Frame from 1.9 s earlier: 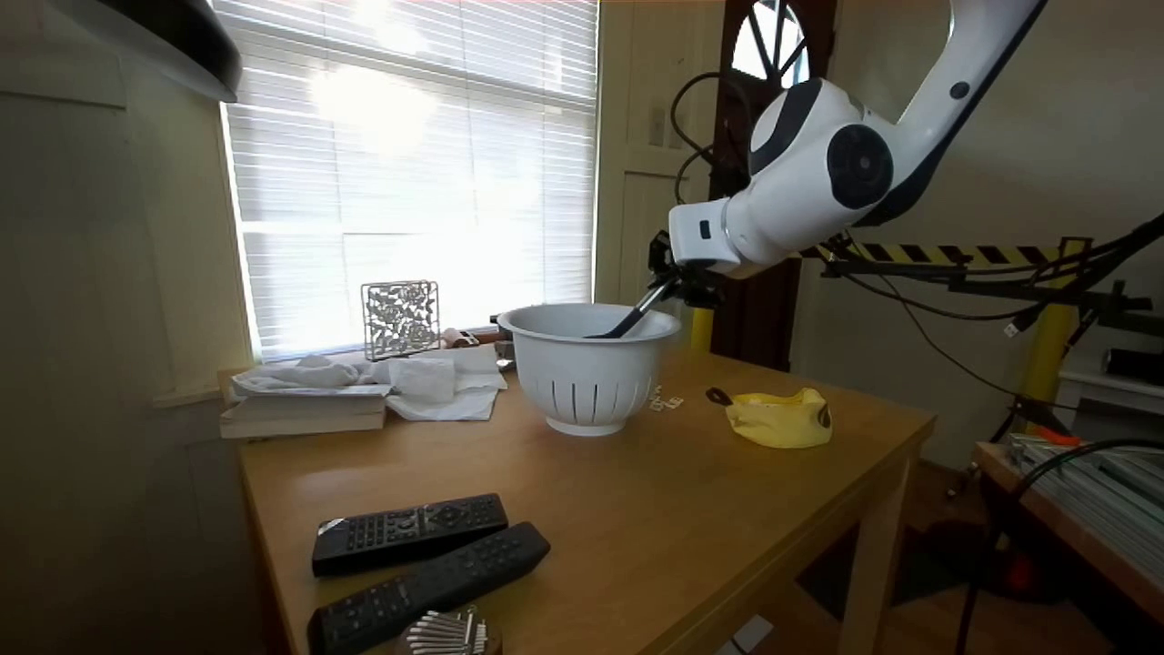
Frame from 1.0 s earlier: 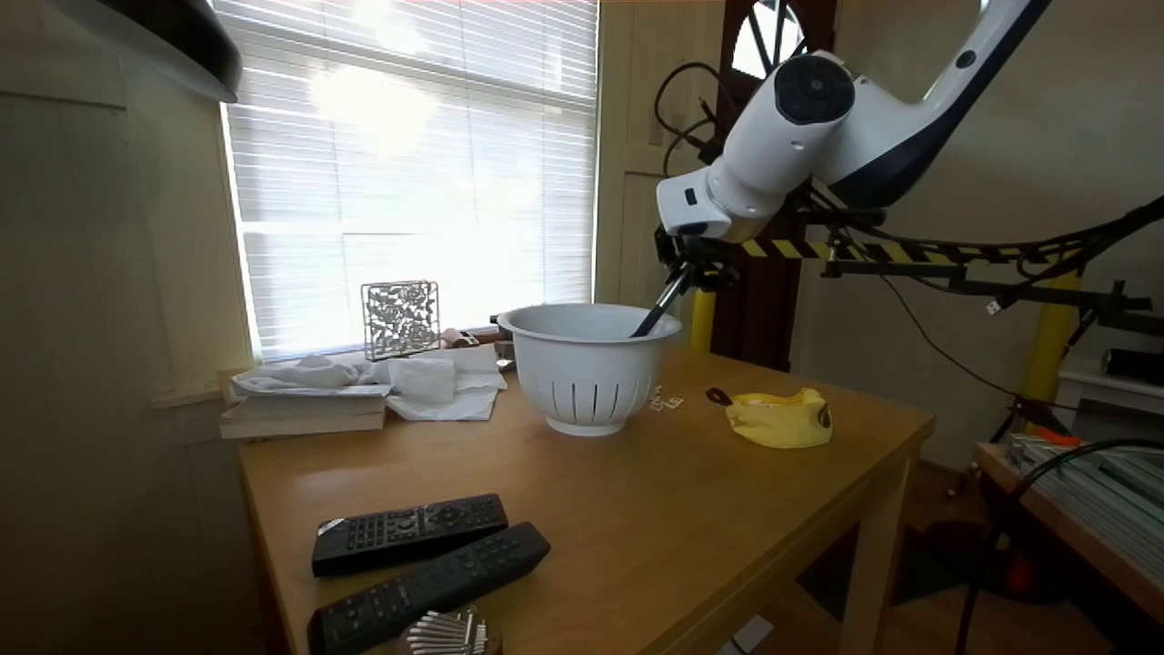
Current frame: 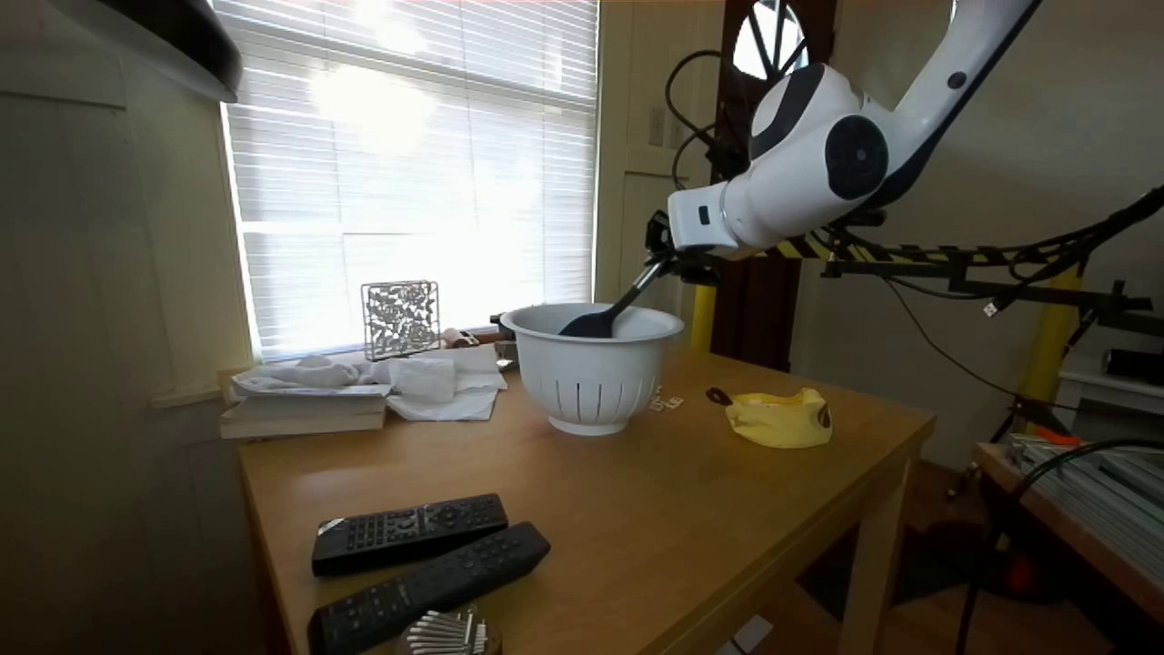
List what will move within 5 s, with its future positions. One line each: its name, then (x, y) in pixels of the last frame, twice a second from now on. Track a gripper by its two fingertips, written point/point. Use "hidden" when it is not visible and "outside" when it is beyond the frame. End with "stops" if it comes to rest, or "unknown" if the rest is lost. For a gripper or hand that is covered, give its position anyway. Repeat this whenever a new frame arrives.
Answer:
black spatula with metal handle: (637, 289) (645, 310) (662, 317) (665, 312) (665, 310) (660, 313) (655, 316) (647, 303) (637, 279) (652, 266) (666, 272)
gripper: (646, 262)/(656, 272) (659, 288)/(669, 298) (674, 295)/(685, 304) (680, 285)/(692, 293) (673, 267)/(684, 275) (650, 256)/(660, 266) (662, 283)/(673, 294) (669, 279)/(679, 289) (662, 252)/(670, 263) (680, 244)/(684, 254) (699, 266)/(701, 273)

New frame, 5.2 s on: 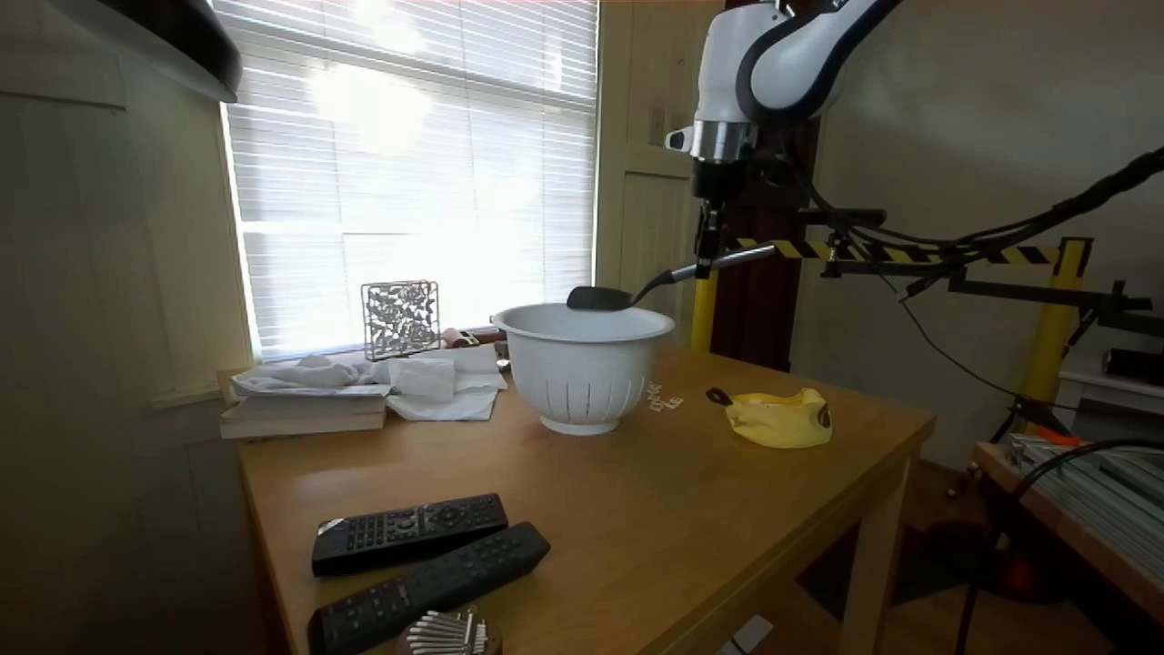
black spatula with metal handle: (669, 277) (662, 258) (655, 244) (655, 258) (663, 299) (669, 339) (667, 346) (666, 353) (665, 356) stops
gripper: (701, 272)/(702, 277) (679, 261)/(676, 260) (683, 253)/(676, 251) (681, 263)/(673, 262) (709, 315)/(700, 314) (706, 338)/(697, 337) (697, 347)/(688, 346) (693, 361)/(687, 360) (692, 364)/(686, 364) (687, 373)/(682, 374) (686, 376)/(682, 377)

